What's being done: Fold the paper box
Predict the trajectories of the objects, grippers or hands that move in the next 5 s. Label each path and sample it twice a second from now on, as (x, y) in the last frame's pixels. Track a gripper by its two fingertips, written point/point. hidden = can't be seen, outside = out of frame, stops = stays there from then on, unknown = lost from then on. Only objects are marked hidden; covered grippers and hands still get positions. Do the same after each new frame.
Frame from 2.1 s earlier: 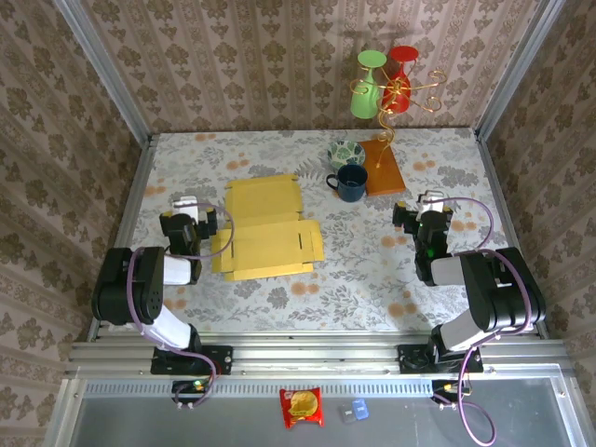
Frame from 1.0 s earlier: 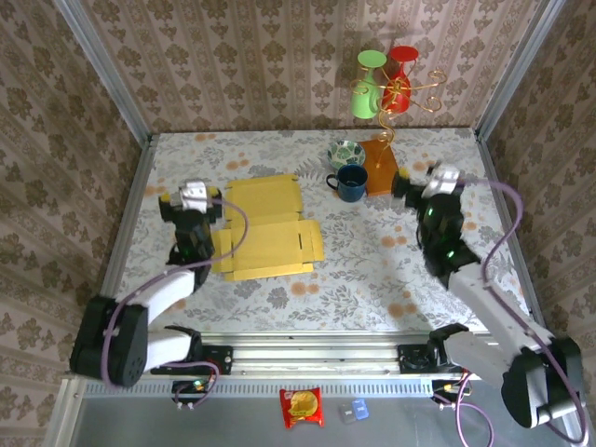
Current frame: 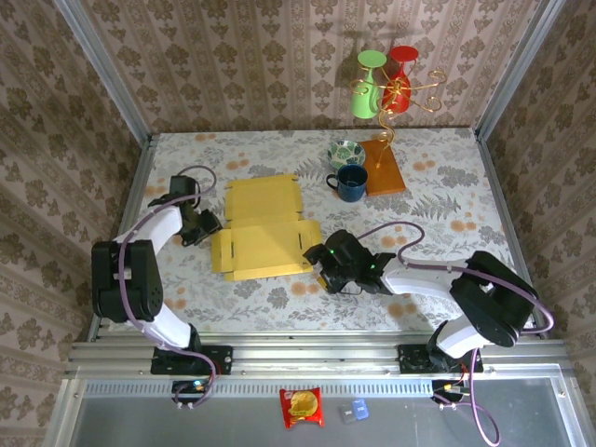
yellow paper box: (266, 228) (271, 229) (276, 228) (276, 225) (275, 222) (273, 216) (271, 209) (270, 204) (264, 199) (262, 194) (266, 194)
robot's left gripper: (207, 236)/(217, 230) (217, 245)/(226, 241) (222, 245)/(230, 241) (223, 244)/(231, 241) (222, 245)/(232, 241) (212, 240)/(233, 231) (219, 265)/(222, 233) (221, 235)/(220, 225) (214, 212)/(214, 212) (221, 206)/(221, 206) (225, 206)/(224, 205)
robot's right gripper: (307, 258)/(319, 277) (311, 247)/(318, 262) (320, 248)/(326, 263) (323, 242)/(326, 251) (324, 243)/(324, 243) (314, 219)/(314, 220) (312, 213)/(312, 214) (318, 212)/(318, 213) (335, 192)/(334, 214) (293, 216)/(295, 239) (280, 211)/(280, 220)

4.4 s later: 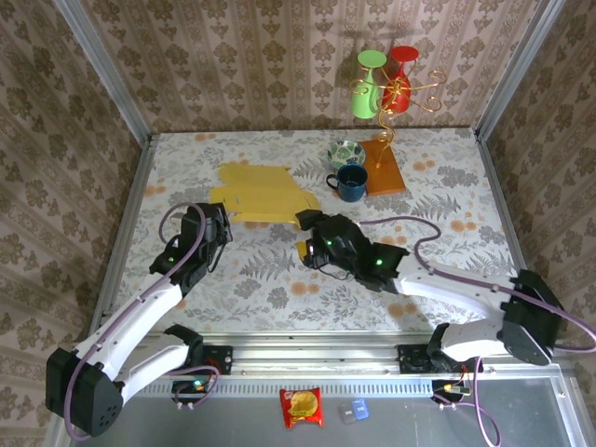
yellow paper box: (262, 194) (265, 194) (269, 194) (272, 190) (281, 205) (321, 233) (331, 249) stops
robot's left gripper: (221, 207)/(221, 206) (224, 206)/(224, 205) (224, 205)/(224, 205) (223, 218)/(218, 198) (157, 221)/(166, 191) (209, 190)/(224, 173) (267, 189)/(282, 173) (280, 204)/(293, 189) (287, 207)/(299, 194) (245, 209)/(259, 196) (236, 233)/(243, 230)
robot's right gripper: (298, 218)/(300, 242) (280, 212)/(280, 225) (281, 209)/(281, 214) (279, 198)/(279, 199) (293, 173)/(293, 174) (327, 191)/(327, 191) (324, 200)/(324, 201) (323, 202)/(323, 202) (322, 202)/(322, 202) (319, 207)/(320, 207) (314, 210)/(314, 211)

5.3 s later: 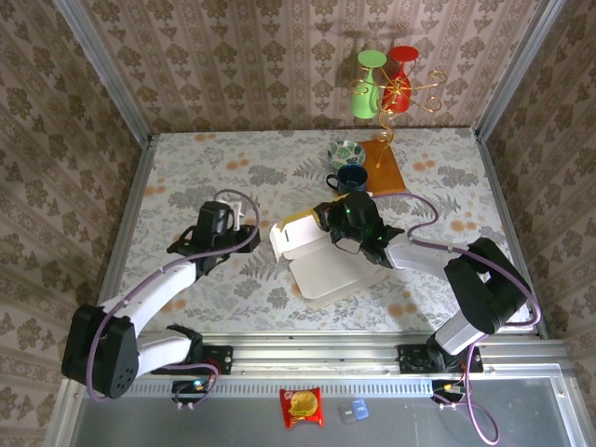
robot's left gripper: (250, 233)/(257, 233) (268, 237)/(276, 240) (276, 237)/(287, 242) (279, 238)/(293, 243) (279, 242)/(293, 248) (281, 244)/(292, 249) (284, 241)/(293, 245) (285, 240)/(293, 243) (284, 238)/(289, 239) (284, 238)/(285, 238) (279, 234)/(281, 234)
robot's right gripper: (314, 210)/(314, 210) (314, 210)/(314, 211) (314, 210)/(314, 210) (314, 209)/(314, 210) (316, 210)/(316, 210) (317, 212)/(317, 213) (314, 214)/(314, 215) (314, 215)/(314, 216) (313, 217)/(313, 217) (312, 217)/(312, 218) (314, 214)/(315, 227)

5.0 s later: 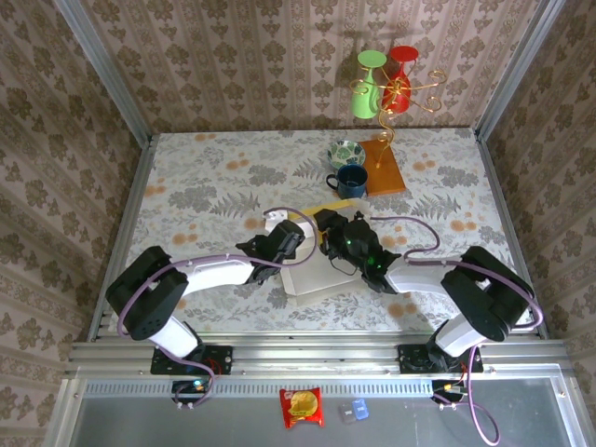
yellow paper box: (324, 251) (320, 248) (315, 245) (311, 247) (308, 244) (308, 241) (309, 239) (309, 238) stops
robot's left gripper: (279, 234)/(281, 234) (277, 227)/(279, 227) (277, 221)/(278, 222) (275, 220)/(276, 220) (276, 213)/(277, 214) stops
robot's right gripper: (314, 214)/(316, 228) (339, 207)/(345, 228) (395, 213)/(403, 224) (380, 226)/(388, 230) (357, 226)/(365, 227) (349, 221)/(358, 220) (343, 217)/(351, 215) (342, 217)/(351, 213) (341, 211)/(350, 208) (341, 208)/(343, 207) (339, 208)/(343, 207)

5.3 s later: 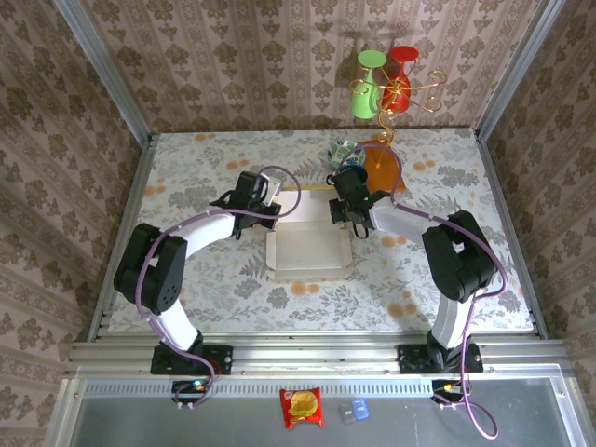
yellow paper box: (309, 233) (314, 238) (316, 246) (316, 242) stops
robot's left gripper: (274, 210)/(275, 210) (280, 214)/(281, 215) (281, 225)/(283, 225) (281, 224)/(283, 224) (281, 224)/(282, 224) (281, 224)/(283, 224) (279, 223)/(283, 224) (277, 223)/(280, 224) (276, 224)/(277, 224) (268, 226)/(282, 227) (267, 225)/(287, 223)
robot's right gripper: (341, 207)/(342, 207) (350, 215)/(351, 215) (351, 224)/(355, 224) (346, 217)/(352, 216) (349, 218)/(353, 218) (353, 216)/(354, 215) (353, 217)/(355, 217) (352, 219)/(353, 218) (349, 221)/(350, 221) (351, 223)/(353, 223) (353, 228)/(354, 228)

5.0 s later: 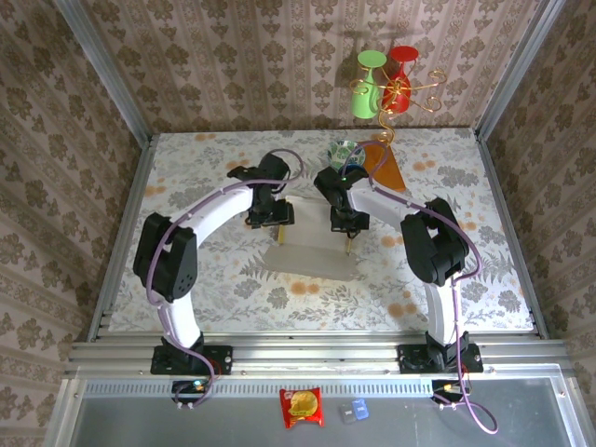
yellow paper box: (314, 239) (319, 235) (314, 235) (309, 233) (308, 233) (308, 233) (307, 233) (301, 235) (289, 235) (277, 228) (274, 223)
robot's left gripper: (267, 224)/(287, 222) (223, 192)/(238, 186) (245, 240)/(255, 236) (266, 245)/(275, 240) (265, 244)/(273, 240) (267, 238)/(273, 234) (274, 233)/(278, 229) (272, 229)/(276, 225) (275, 224)/(278, 219) (281, 211)/(285, 207) (266, 200)/(276, 192)
robot's right gripper: (353, 229)/(354, 229) (357, 252)/(358, 253) (338, 267)/(339, 268) (325, 262)/(332, 278) (352, 224)/(357, 235) (354, 235)/(356, 241) (336, 239)/(339, 245) (327, 249)/(329, 254) (314, 260)/(317, 267) (298, 257)/(304, 271) (318, 245)/(329, 262)

